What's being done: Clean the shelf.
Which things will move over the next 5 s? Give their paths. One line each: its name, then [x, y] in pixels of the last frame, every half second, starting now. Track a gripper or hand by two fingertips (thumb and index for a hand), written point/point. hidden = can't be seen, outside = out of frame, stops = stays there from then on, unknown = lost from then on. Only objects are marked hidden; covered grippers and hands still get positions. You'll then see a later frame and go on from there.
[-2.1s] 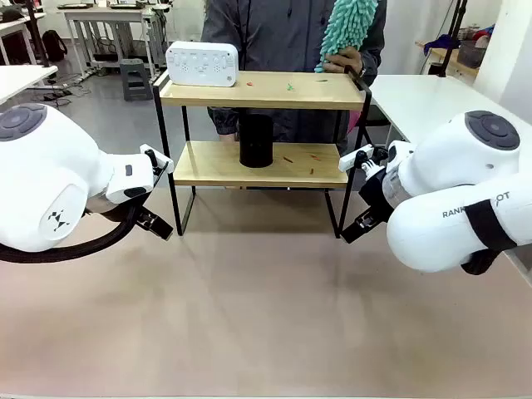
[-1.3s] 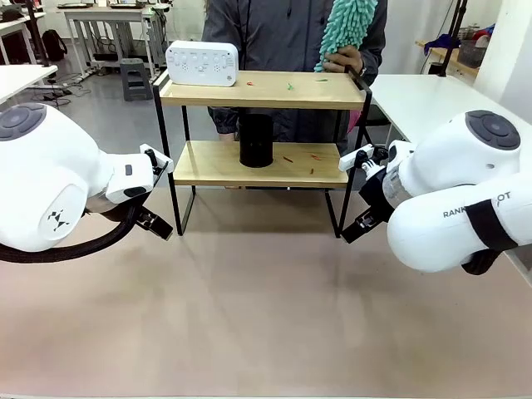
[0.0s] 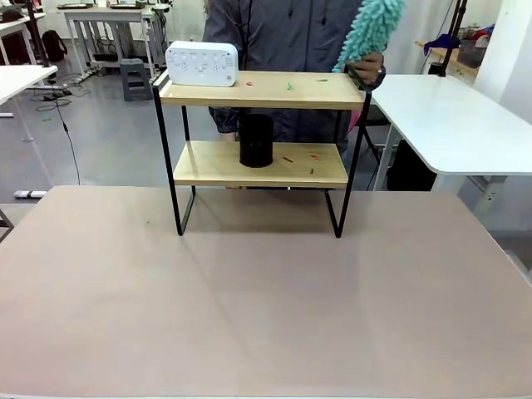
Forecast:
turquoise microfiber duster: [374, 21] [395, 60] [415, 99] [424, 120] [414, 121] [410, 120] [411, 117] [413, 115] [415, 113] [418, 112] [481, 102]
hand on the left: [240, 175]/[239, 189] [240, 175]/[239, 189] [240, 175]/[239, 189] [240, 175]/[239, 189] [240, 175]/[239, 189] [240, 175]/[239, 189] [240, 175]/[238, 189] [240, 175]/[238, 189] [239, 175]/[237, 189] [237, 175]/[236, 189] [222, 175]/[219, 187]
hand on the right: [362, 55]/[349, 63] [371, 73]/[364, 84] [381, 91]/[380, 105] [385, 101]/[387, 116] [380, 101]/[381, 115] [377, 100]/[379, 115] [378, 99]/[379, 113] [378, 96]/[380, 111] [377, 100]/[380, 115] [368, 128]/[379, 139] [345, 149]/[346, 165]
robot's right gripper: outside outside outside outside [460, 103]/[458, 54] [460, 113]/[453, 71] [450, 134]/[440, 95] [432, 123]/[431, 118] [433, 126]/[429, 113] [432, 124]/[430, 119] [530, 122]/[530, 116]

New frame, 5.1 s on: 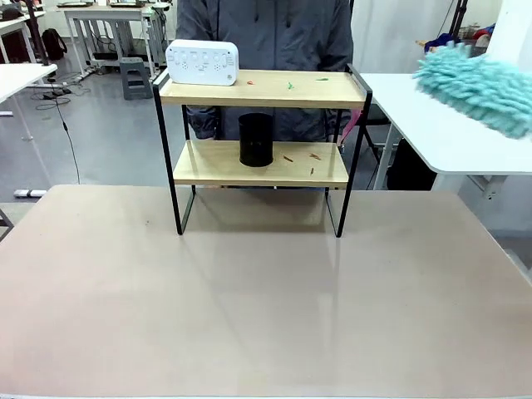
turquoise microfiber duster: [497, 100] [509, 135] [514, 126] [514, 127] [514, 127] [482, 62] [447, 33] [436, 32] [416, 33] [383, 49] [364, 68]
white power strip: [202, 64] [202, 64] [202, 64] [202, 64] [231, 1] [250, 8] [254, 13] [240, 18] [237, 19] [245, 16] [269, 12]
green paper scrap: [322, 81] [322, 81] [322, 81] [322, 81] [322, 81] [322, 81] [322, 81] [322, 81] [322, 81] [321, 81] [308, 81]
hand on the left: [218, 175]/[214, 187] [208, 173]/[203, 185] [160, 162]/[148, 170] [198, 40]/[175, 4] [230, 6]/[219, 0] [241, 15]/[250, 7] [241, 20]/[263, 12] [229, 25]/[251, 18] [227, 24]/[249, 17] [234, 17]/[257, 11] [257, 12]/[281, 6]
hand on the right: [339, 153]/[338, 170] outside [323, 162]/[325, 178] [325, 160]/[327, 176] [343, 169]/[343, 183] [339, 171]/[339, 184] [330, 168]/[332, 182] outside outside [325, 167]/[327, 181] [339, 176]/[339, 188]
robot's right gripper: outside outside outside outside outside outside [482, 76]/[475, 77] [503, 64]/[497, 65] [431, 45]/[423, 45] [409, 66]/[402, 66] [387, 81]/[380, 81]

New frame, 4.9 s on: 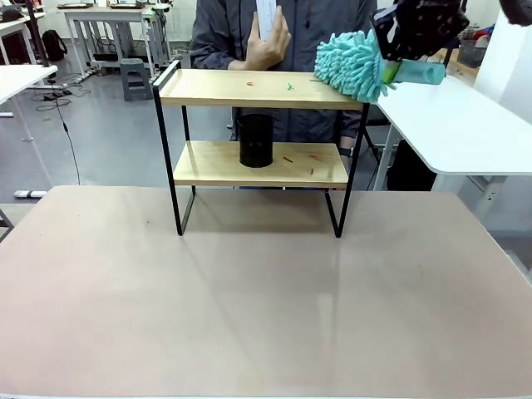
turquoise microfiber duster: [370, 67] [338, 70] [310, 74] [284, 78] [296, 84] [441, 63] [495, 162] [495, 140] [494, 140] [480, 146] [444, 161]
white power strip: [267, 12] [273, 13] [276, 14] [280, 15] [282, 15] [280, 11] [229, 22] [197, 63] stops
black cylindrical pen holder: [256, 140] [256, 140] [256, 140] [256, 140] [256, 140] [256, 140] [256, 140] [256, 140] [253, 125] [254, 102] [260, 69]
small curled pink scrap: [250, 84] [249, 83] hidden hidden [184, 239] stops
green paper scrap: [290, 86] hidden hidden hidden [245, 231] stops
green paper scrap: [317, 81] [270, 84] hidden hidden [249, 235] stops
hand on the left: [255, 12]/[279, 7] [261, 12]/[285, 6] [265, 12]/[289, 8] [269, 12]/[293, 9] [270, 12]/[294, 9] [269, 11]/[292, 7] [216, 15]/[206, 5] [219, 8]/[205, 10] [251, 74]/[224, 87] [268, 99]/[240, 116] [263, 62]/[251, 73]
hand on the right: [338, 175]/[338, 187] [342, 178]/[342, 189] [343, 178]/[343, 189] [343, 177]/[343, 189] [343, 177]/[343, 189] [343, 177]/[343, 189] [344, 175]/[344, 188] [345, 175]/[345, 188] [349, 174]/[350, 188] [351, 173]/[352, 188] outside
robot's right gripper: [393, 80]/[386, 80] [362, 84]/[356, 85] [352, 82]/[347, 83] [359, 77]/[358, 80] [381, 90]/[381, 92] outside outside outside outside outside outside

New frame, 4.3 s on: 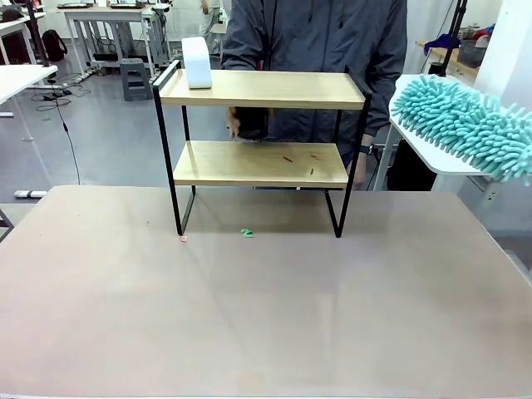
turquoise microfiber duster: [494, 140] [458, 155] [423, 171] [391, 181] [371, 171] [351, 161] [333, 159] [318, 170] [303, 181] [327, 217] [387, 208]
black cylindrical pen holder: [252, 116] [257, 83] [263, 50] [270, 22] [284, 18] [298, 13] [308, 11] [315, 11] [321, 12] [322, 16] [322, 17]
thin red paper scrap: [288, 160] hidden hidden hidden hidden hidden [288, 160] hidden hidden [221, 251] [221, 251]
pink paper scrap: [315, 157] hidden hidden hidden hidden hidden [315, 157] hidden hidden [254, 258] [254, 258]
short red paper scrap: [312, 171] hidden hidden hidden hidden hidden [312, 171] hidden hidden [244, 249] [244, 249]
hand on the left: [270, 113]/[235, 133] [265, 77]/[247, 90] [261, 41]/[258, 47] [259, 11]/[270, 12] [272, 8]/[283, 7] [284, 5]/[297, 3] [295, 3]/[308, 1] [301, 3]/[314, 2] [308, 3]/[321, 3] [309, 5]/[322, 7] [311, 7]/[323, 8]
robot's right gripper: outside outside [480, 215]/[476, 217] [451, 209]/[446, 211] [409, 202]/[403, 203] [371, 186]/[365, 185] [352, 178]/[346, 177] [346, 190]/[340, 189] [328, 206]/[323, 205] [390, 231]/[390, 233] [455, 240]/[457, 241]

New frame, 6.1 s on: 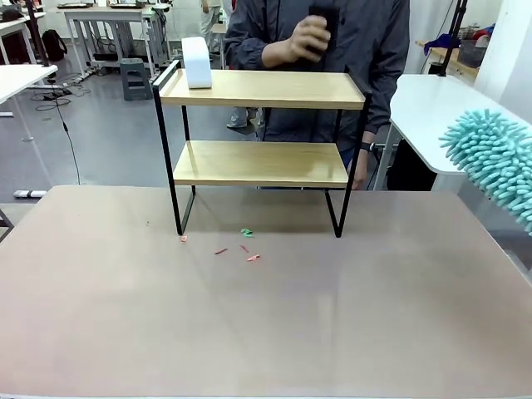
turquoise microfiber duster: [517, 181] [517, 181] [521, 173] [504, 134] [486, 151] [454, 198] [353, 196] [318, 190] [313, 192] [321, 190] [323, 183]
black cylindrical pen holder: [320, 29] [275, 112] [266, 135] stops
hand on the left: [312, 18]/[327, 22] [290, 105]/[268, 119] [286, 134]/[254, 148] [270, 151]/[254, 163] [255, 161]/[248, 173] [244, 165]/[238, 179] [229, 168]/[223, 183] outside outside [243, 170]/[238, 184] [244, 171]/[239, 184]
hand on the right: [352, 173]/[353, 188] [352, 172]/[354, 187] [353, 172]/[354, 188] [353, 174]/[354, 188] outside outside [323, 163]/[325, 178] outside outside outside outside
robot's left gripper: outside outside outside outside/[29, 62] [136, 105]/[164, 109] [159, 125]/[183, 130] [222, 153]/[235, 154] [250, 181]/[266, 175] [242, 178]/[262, 175] [238, 168]/[256, 169] [237, 179]/[260, 182]
robot's right gripper: outside outside outside outside outside outside [454, 189]/[457, 192] [416, 187]/[419, 187] [413, 190]/[415, 190] [414, 192]/[416, 192] [412, 184]/[414, 184]

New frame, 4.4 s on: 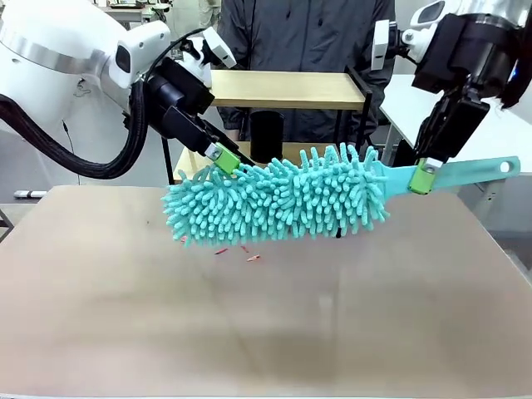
turquoise microfiber duster: [321, 191] [322, 185] [324, 179] [325, 180] [325, 180] [322, 185] [309, 165] [251, 98] [73, 58] [49, 87] [64, 134]
hand on the left: [243, 170]/[238, 184] [244, 170]/[239, 184] [245, 171]/[240, 185] [245, 171]/[240, 185] [245, 172]/[240, 186] [245, 173]/[240, 187] [244, 174]/[239, 187] [237, 175]/[234, 188] [236, 175]/[231, 188] [188, 142]/[175, 154] [128, 102]/[105, 112]
robot's left gripper: [239, 170]/[257, 171] [236, 175]/[259, 178] [247, 193]/[260, 193] [251, 194]/[261, 194] [255, 196]/[259, 196] [251, 201]/[255, 201] [243, 192]/[246, 192] [193, 102]/[198, 104] [15, 52]/[18, 57] [64, 152]/[65, 158] [61, 151]/[62, 158]
robot's right gripper: [413, 192]/[416, 192] [413, 186]/[415, 186] [414, 183]/[416, 183] [415, 185]/[417, 185] [414, 181]/[425, 178] [415, 153]/[424, 128] [452, 180]/[453, 140] [441, 202]/[440, 163] [445, 195]/[444, 155] stops

